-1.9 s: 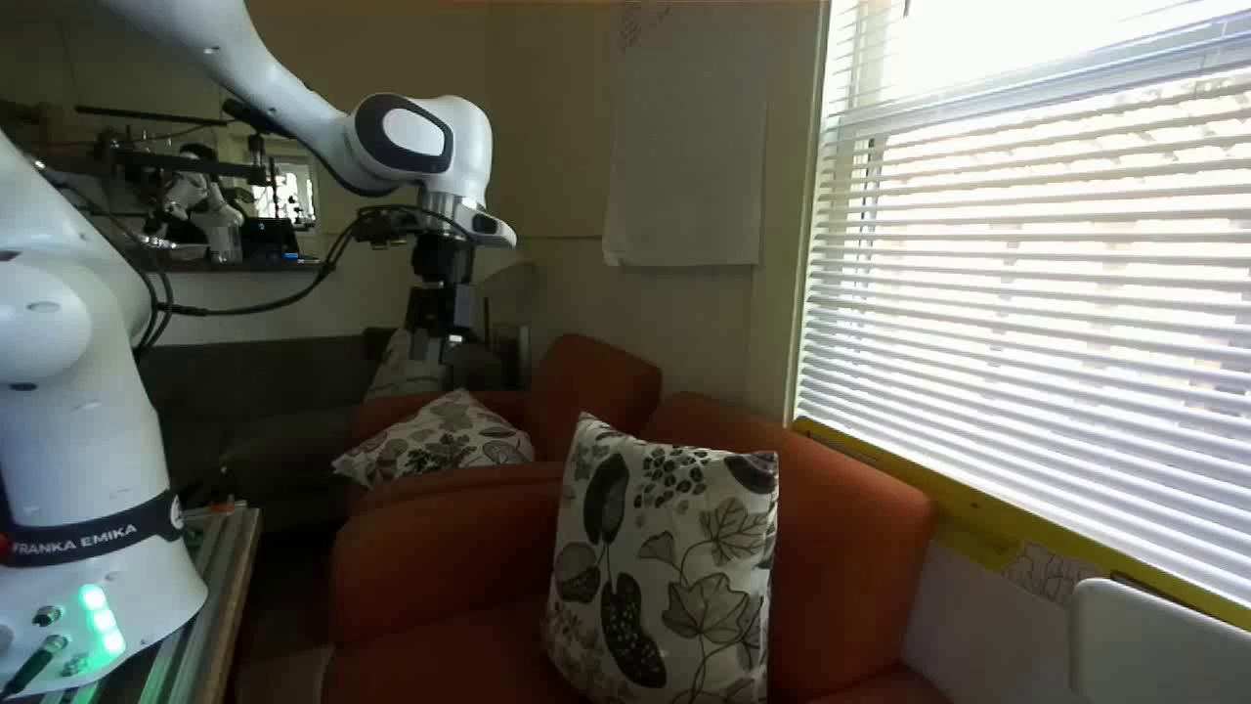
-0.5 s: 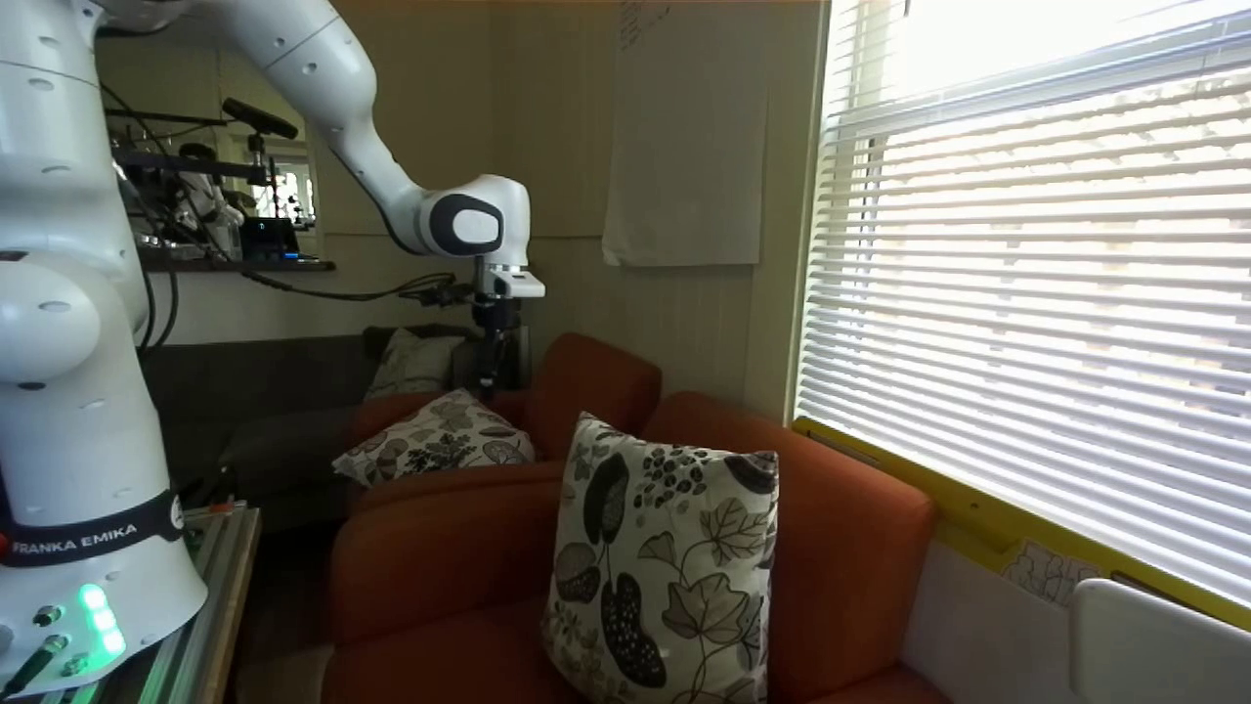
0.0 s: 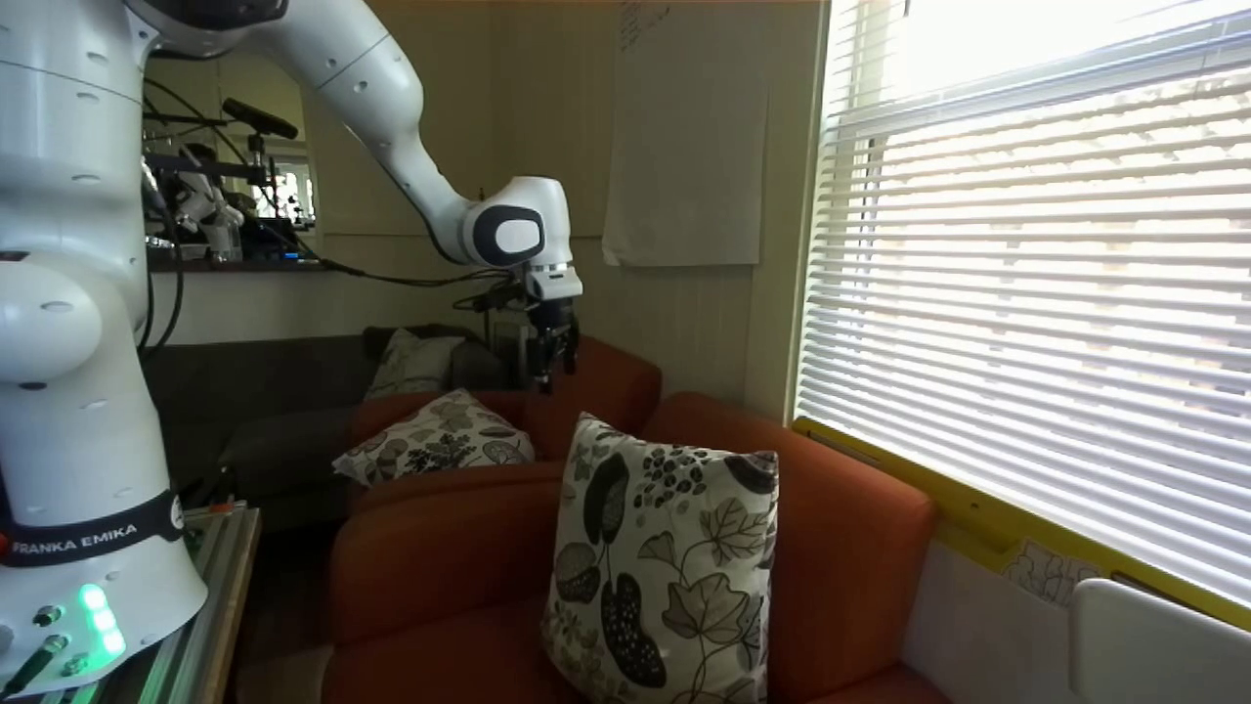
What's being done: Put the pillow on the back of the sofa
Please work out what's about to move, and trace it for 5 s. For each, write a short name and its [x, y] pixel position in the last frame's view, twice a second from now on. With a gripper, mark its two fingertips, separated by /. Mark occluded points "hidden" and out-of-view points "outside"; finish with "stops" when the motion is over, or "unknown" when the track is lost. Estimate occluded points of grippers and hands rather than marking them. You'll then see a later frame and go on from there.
leaf-patterned pillow: [661, 571] [661, 571] [661, 571] [661, 571] [659, 574] [657, 578] [657, 573] [649, 524] [676, 441] [693, 365] [706, 341]
gripper: [550, 393]/[573, 375] [603, 412]/[635, 389] [614, 413]/[647, 389] [626, 432]/[663, 408] [639, 454]/[671, 433] [651, 475]/[664, 468] [653, 464]/[655, 463] [667, 397]/[670, 396] [685, 319]/[687, 318] [713, 246]/[715, 244] [728, 218]/[730, 217]

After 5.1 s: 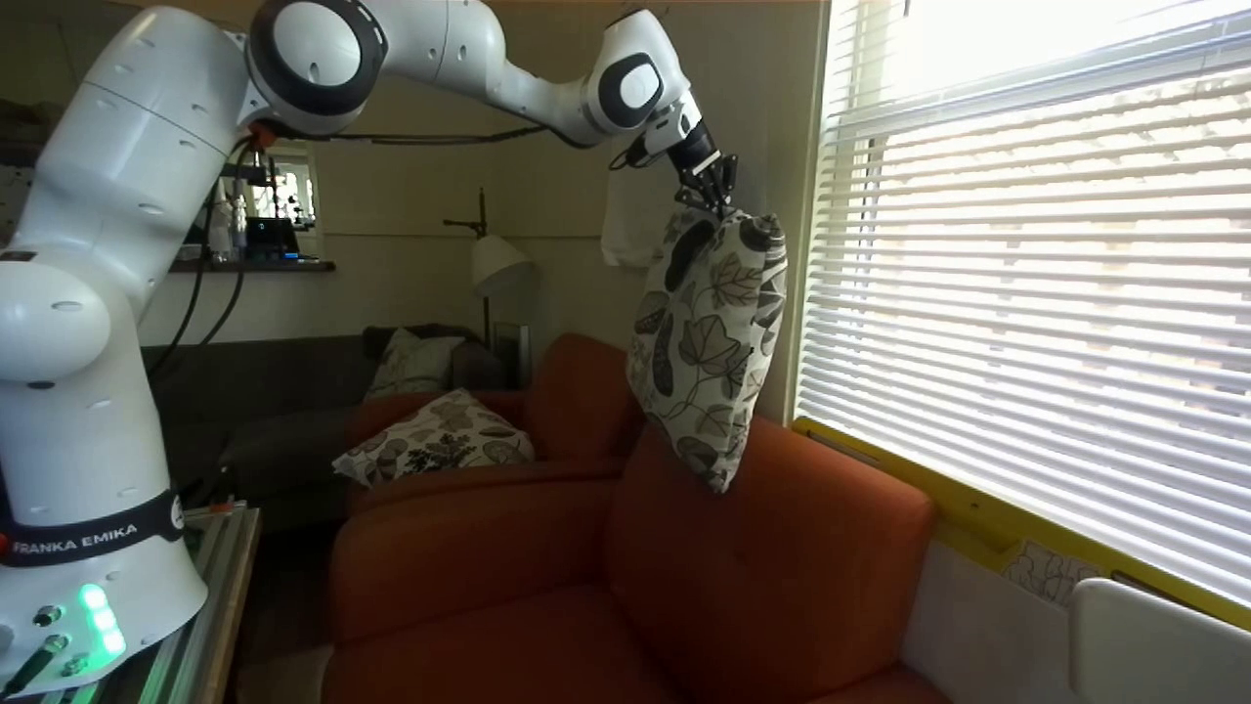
leaf-patterned pillow: [708, 338] [718, 331] [742, 314] [761, 289] [762, 291] [766, 294] [769, 296] [781, 296] [794, 295] [794, 304] [779, 319]
gripper: [728, 218]/[730, 217] [742, 221]/[744, 220] [762, 200]/[763, 198] [776, 166]/[776, 164] [785, 178]/[785, 175] [785, 177]/[785, 175] [790, 174]/[791, 172] [804, 168]/[805, 166] [811, 165]/[811, 163] [807, 177]/[807, 175] [811, 156]/[811, 143]

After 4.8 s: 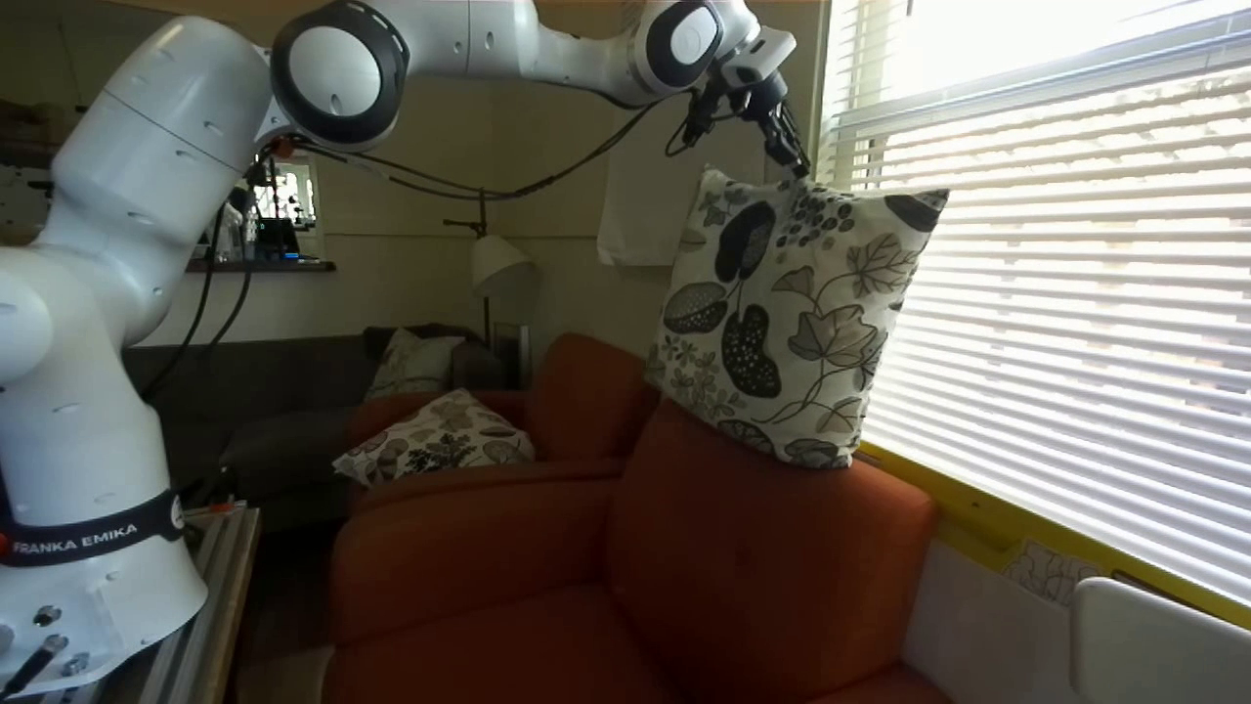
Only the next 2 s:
leaf-patterned pillow: [788, 315] [766, 325] [753, 330] stops
gripper: [807, 173]/[808, 167] [811, 136]/[810, 112] [806, 113]/[805, 84] [766, 39]/[776, 33] [716, 62]/[745, 63]

